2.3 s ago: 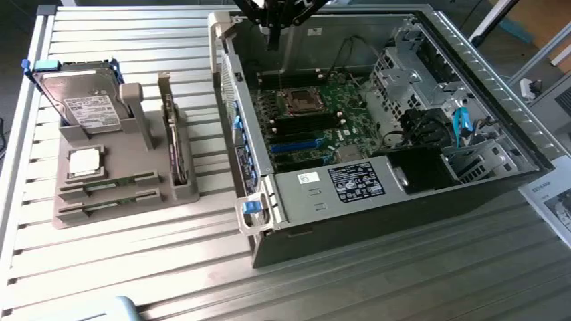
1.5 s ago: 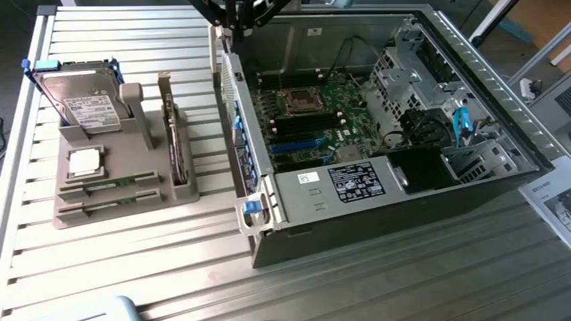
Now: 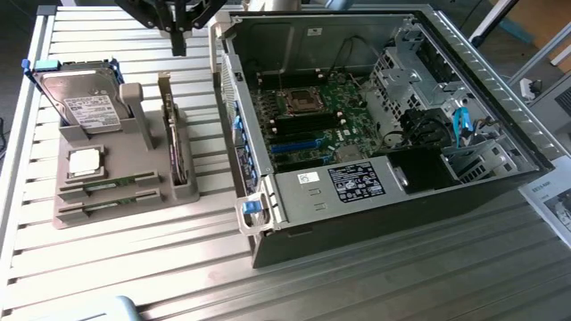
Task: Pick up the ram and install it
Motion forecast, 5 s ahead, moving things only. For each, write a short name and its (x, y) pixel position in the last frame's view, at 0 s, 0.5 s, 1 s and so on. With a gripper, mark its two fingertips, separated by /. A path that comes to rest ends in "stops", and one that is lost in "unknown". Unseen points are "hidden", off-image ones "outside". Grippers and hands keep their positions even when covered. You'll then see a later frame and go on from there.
gripper: (174, 95)/(174, 95) (150, 94)/(150, 94) (122, 93)/(122, 93) (117, 93)/(117, 93) (116, 96)/(116, 96) (112, 101)/(112, 101) (108, 108)/(107, 108) (99, 121)/(99, 121) (89, 136)/(89, 136) (80, 148)/(80, 148) (75, 156)/(75, 156)

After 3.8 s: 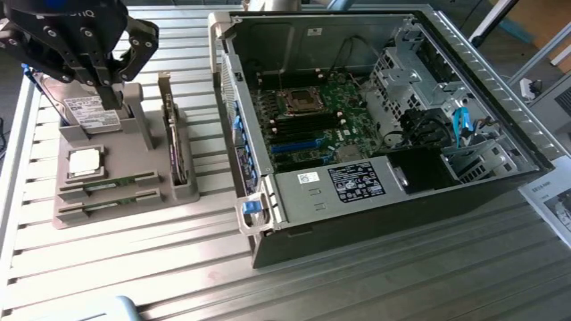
gripper: (94, 128)/(94, 128) (85, 142)/(84, 142) (75, 156)/(75, 156) (75, 156)/(74, 156) (72, 157)/(71, 157) (66, 157)/(66, 157) stops

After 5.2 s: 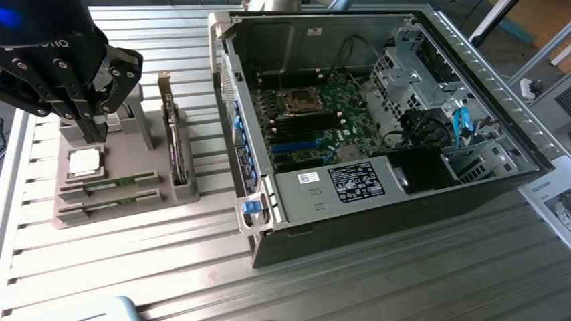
gripper: (65, 153)/(65, 153) (62, 153)/(61, 153) (50, 156)/(50, 156) (55, 164)/(55, 164) (58, 167)/(57, 167) (59, 167)/(59, 167) (61, 167)/(61, 167) (63, 167)/(63, 167) stops

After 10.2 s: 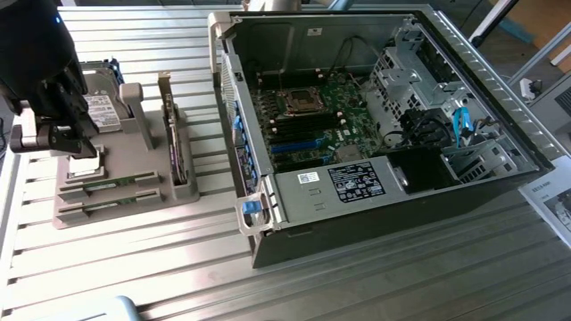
gripper: (69, 152)/(58, 167) (70, 156)/(60, 171) (73, 162)/(63, 177) (78, 171)/(68, 186) (81, 176)/(72, 191) (84, 182)/(76, 197) (87, 185)/(78, 200) (89, 190)/(81, 205) (93, 195)/(85, 210) (95, 202)/(87, 217) (96, 206)/(88, 221)

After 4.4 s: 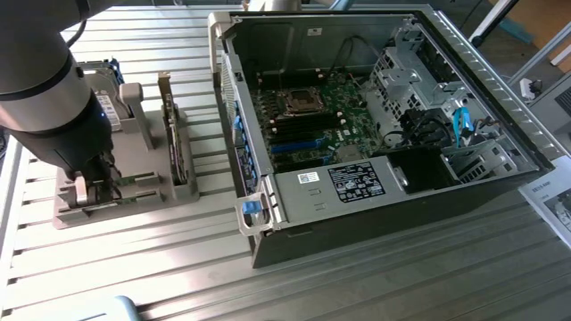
gripper: (95, 200)/(87, 215) (95, 206)/(88, 220) (96, 209)/(89, 224) (97, 213)/(90, 228) (99, 217)/(92, 232) (101, 219)/(95, 234) stops

